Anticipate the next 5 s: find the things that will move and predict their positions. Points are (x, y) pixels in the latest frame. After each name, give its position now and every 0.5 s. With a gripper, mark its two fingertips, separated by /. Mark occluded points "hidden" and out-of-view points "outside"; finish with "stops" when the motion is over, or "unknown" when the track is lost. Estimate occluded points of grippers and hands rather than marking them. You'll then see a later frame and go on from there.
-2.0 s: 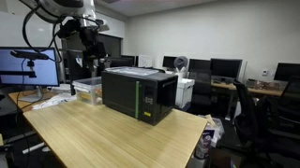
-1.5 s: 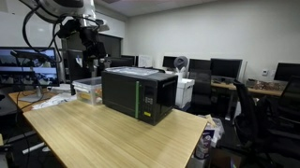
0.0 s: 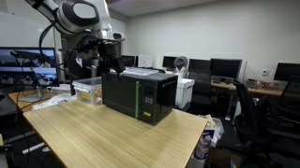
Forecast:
black microwave door: (122, 94) (122, 94) (122, 94) (122, 94) (122, 94) (122, 94) (122, 94) (118, 96) (115, 97) (113, 99) (116, 97)
gripper: (121, 81)/(110, 81) (133, 88)/(121, 86) (141, 87)/(129, 86) (144, 88)/(132, 87) (144, 89)/(132, 88) (144, 91)/(137, 90) (140, 91)/(138, 90) (135, 92)/(133, 92) (113, 96)/(108, 95) (123, 76)/(115, 75) (132, 71)/(123, 71)

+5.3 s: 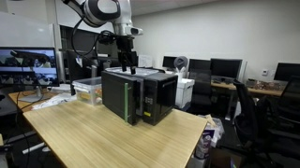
black microwave door: (119, 97) (118, 97) (111, 99) (88, 101) (79, 100) (73, 97) (71, 96) stops
gripper: (133, 74)/(125, 72) (137, 79)/(130, 77) (124, 80)/(120, 79) (88, 77)/(88, 77) (80, 84)/(80, 84) (63, 77)/(63, 77) (84, 87)/(80, 85) (106, 95)/(97, 92) (114, 97)/(105, 93) (114, 97)/(105, 94) (116, 93)/(108, 90)

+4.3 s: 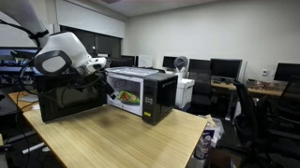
gripper: (114, 98)/(105, 95) (113, 94)/(105, 91) (125, 90)/(117, 87) (126, 92)/(117, 89) (128, 91)/(119, 90) (125, 95)/(116, 93) (126, 97)/(117, 96) (127, 96)/(117, 95) (124, 94)/(114, 93) (126, 97)/(117, 96) (124, 98)/(115, 96)

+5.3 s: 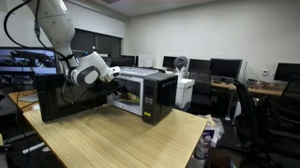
green snack packet: (128, 98) (129, 98) (130, 98) (131, 98) (132, 98) (133, 97) (132, 95) (129, 95) (125, 92) (106, 117) (100, 125)
gripper: (127, 96)/(118, 95) (130, 97)/(121, 96) (130, 96)/(121, 96) (131, 96)/(124, 96) (131, 97)/(127, 96) (132, 98)/(130, 98) (132, 97)/(131, 97) (129, 91)/(129, 91) (125, 83)/(124, 83) (117, 71)/(117, 71) (111, 77)/(105, 79)

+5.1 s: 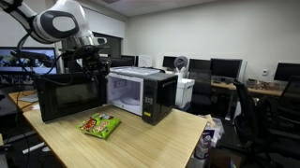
gripper: (107, 83)/(98, 84) (100, 93)/(82, 95) (95, 103)/(76, 103) (91, 118)/(73, 115) (100, 124)/(85, 119) (112, 124)/(98, 119) (116, 125)/(101, 119) (111, 128)/(100, 123) (109, 128)/(103, 125) (110, 123)/(104, 120) (118, 108)/(111, 106)

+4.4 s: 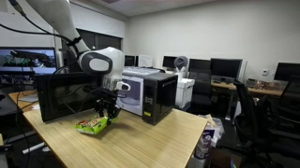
green snack packet: (95, 125) (99, 125) (102, 125) (105, 126) (105, 126) (105, 126) (105, 127) (104, 127) (100, 128) (96, 127) (91, 125)
gripper: (108, 125)/(102, 122) (117, 110)/(111, 108) (118, 109)/(111, 106) (117, 117)/(105, 112) (119, 124)/(107, 118) (118, 125)/(107, 118) (121, 126)/(109, 120) (120, 128)/(108, 121) (115, 131)/(104, 123) (111, 131)/(104, 125) (104, 126)/(103, 126)

